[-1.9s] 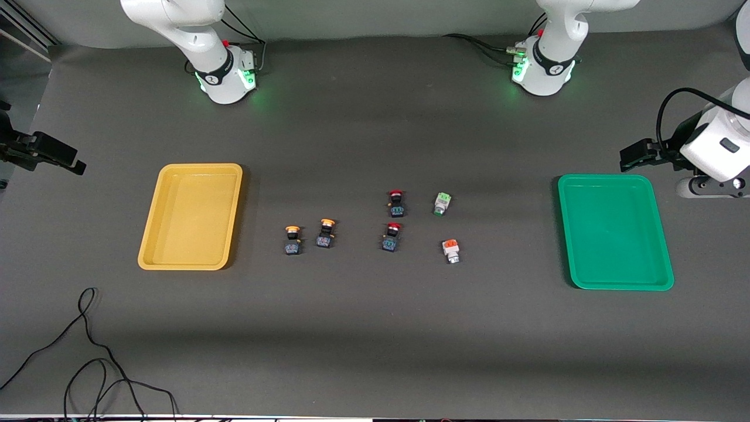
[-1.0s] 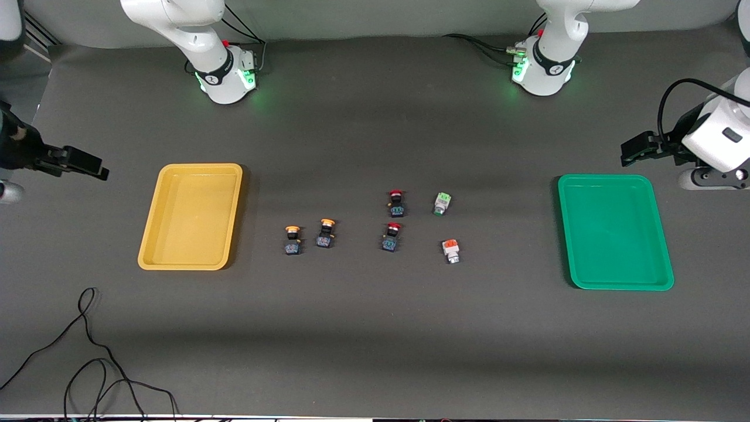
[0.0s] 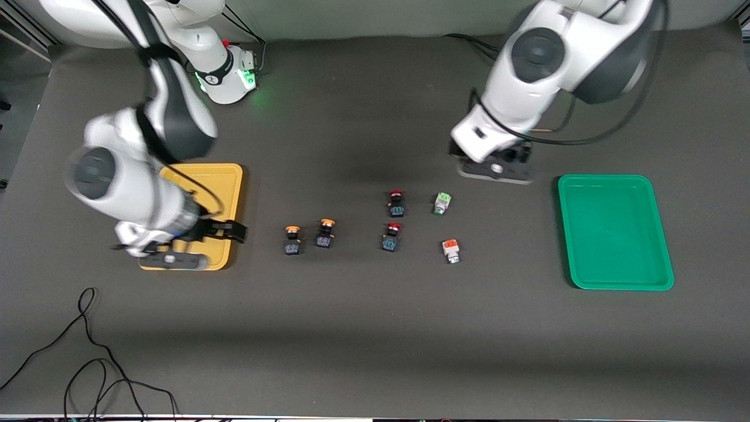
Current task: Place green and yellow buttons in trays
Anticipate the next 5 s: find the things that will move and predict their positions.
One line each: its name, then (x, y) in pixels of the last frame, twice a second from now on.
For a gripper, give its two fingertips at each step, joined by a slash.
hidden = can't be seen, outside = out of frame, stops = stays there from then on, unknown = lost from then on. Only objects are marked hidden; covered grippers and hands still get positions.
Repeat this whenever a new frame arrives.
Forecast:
yellow-capped black button: (293, 240) (293, 240) (293, 240) (293, 240) (293, 240) (293, 240) hidden hidden (276, 231) (207, 229) (206, 229)
white button with green top: (442, 203) (442, 203) (442, 203) (442, 203) hidden hidden hidden hidden (625, 223) (595, 236) hidden
robot's left gripper: (462, 160)/(502, 164) (438, 141)/(476, 154) (442, 164)/(474, 178) (432, 183)/(460, 195) (428, 194)/(455, 204) (435, 199)/(447, 202) (473, 186)/(488, 187) (597, 187)/(613, 183) (613, 218)/(628, 216) (588, 232)/(602, 231) (612, 228)/(649, 227)
robot's right gripper: (205, 239)/(242, 240) (246, 256)/(279, 257) (275, 260)/(305, 262) (282, 261)/(312, 263) (282, 256)/(311, 259) (278, 250)/(306, 253) (275, 242)/(293, 244) (273, 238)/(292, 239) (270, 244)/(281, 245) (195, 240)/(207, 240) (182, 239)/(194, 238)

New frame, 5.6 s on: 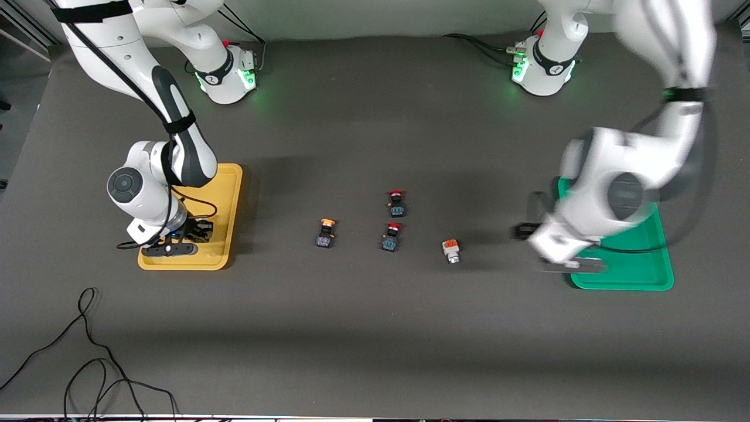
yellow-capped black button: (326, 232) (326, 232) (326, 232) (326, 232) (326, 232) (326, 232) hidden (318, 233) (236, 233) (181, 233) (175, 233)
white button with orange top: (450, 251) hidden hidden hidden (487, 240) (601, 226) (685, 218) (640, 223) (634, 224) stops
robot's left gripper: (523, 237)/(560, 238) (438, 234)/(473, 233) (439, 254)/(468, 248) (447, 251)/(459, 247) (479, 235)/(494, 231) (601, 231)/(618, 228) (683, 221)/(700, 221) (629, 226)/(644, 227) (656, 219)/(693, 220) (715, 189)/outside (675, 164)/(726, 168)
robot's right gripper: (195, 240)/(206, 240) (193, 235)/(218, 233) (219, 234)/(251, 237) (275, 244)/(308, 250) (310, 250)/(339, 256) (312, 245)/(341, 251) (315, 244)/(337, 249) (311, 248)/(324, 251) (237, 247)/(252, 249) (164, 247)/(178, 246) (174, 244)/(187, 242)

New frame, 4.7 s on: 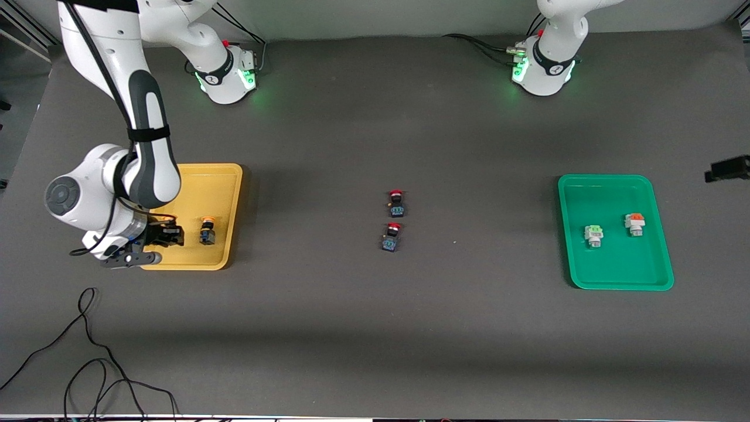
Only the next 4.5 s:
robot's left gripper: (707, 177)/outside (653, 162)/(705, 167) (627, 160)/(679, 165) (634, 161)/(684, 165) (633, 161)/(684, 164) (636, 161)/(687, 164) stops
robot's right gripper: (167, 244)/(181, 243) (174, 244)/(187, 242) (168, 244)/(191, 241) (170, 242)/(200, 238) (156, 225)/(191, 222) (91, 190)/(133, 187) (69, 174)/(111, 174) (70, 185)/(112, 185) (54, 175)/(98, 173) (50, 170)/(93, 168)

